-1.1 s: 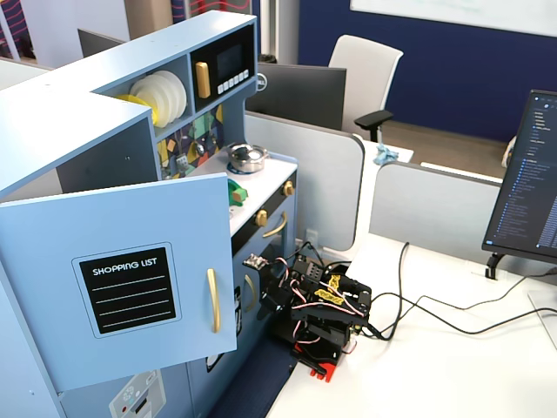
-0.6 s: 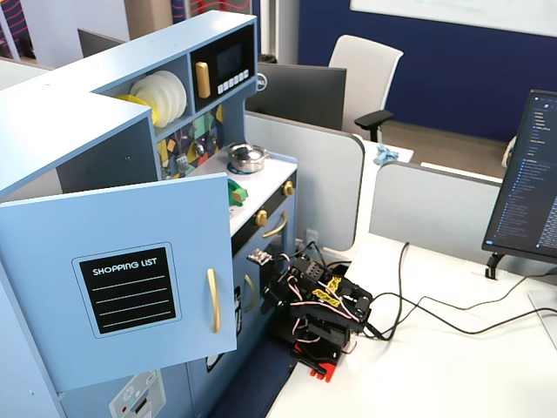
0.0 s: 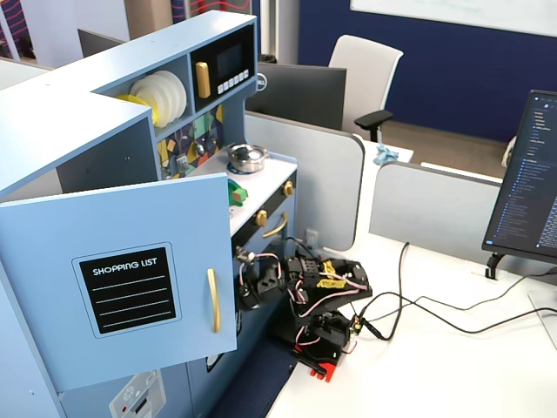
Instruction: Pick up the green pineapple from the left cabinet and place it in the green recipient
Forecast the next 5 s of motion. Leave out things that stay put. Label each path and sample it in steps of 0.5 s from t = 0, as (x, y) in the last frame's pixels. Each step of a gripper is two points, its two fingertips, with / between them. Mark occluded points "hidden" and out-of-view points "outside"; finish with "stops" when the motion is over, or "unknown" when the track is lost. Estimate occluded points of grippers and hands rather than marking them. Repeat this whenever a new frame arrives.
black robot gripper: (218, 320)/(220, 320) (205, 321)/(203, 313) (191, 321)/(186, 307) (179, 322)/(171, 302) (171, 320)/(163, 299) (159, 320)/(153, 302) (151, 315)/(148, 304) (188, 288)/(188, 278) (208, 250)/(210, 241) (185, 205)/(190, 196) (176, 179)/(184, 168)

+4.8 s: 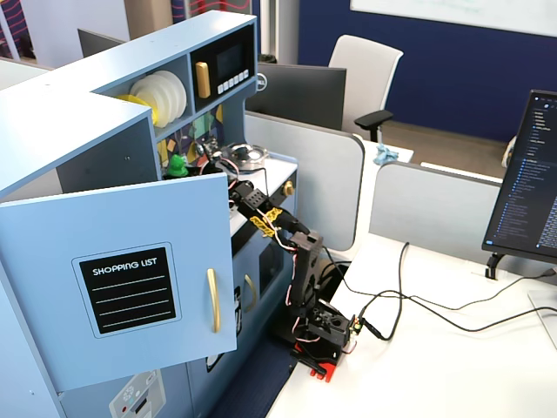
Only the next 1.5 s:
black robot gripper: (171, 178)/(178, 169) (184, 180)/(193, 168) (227, 252)/(233, 247) (251, 313)/(254, 314)

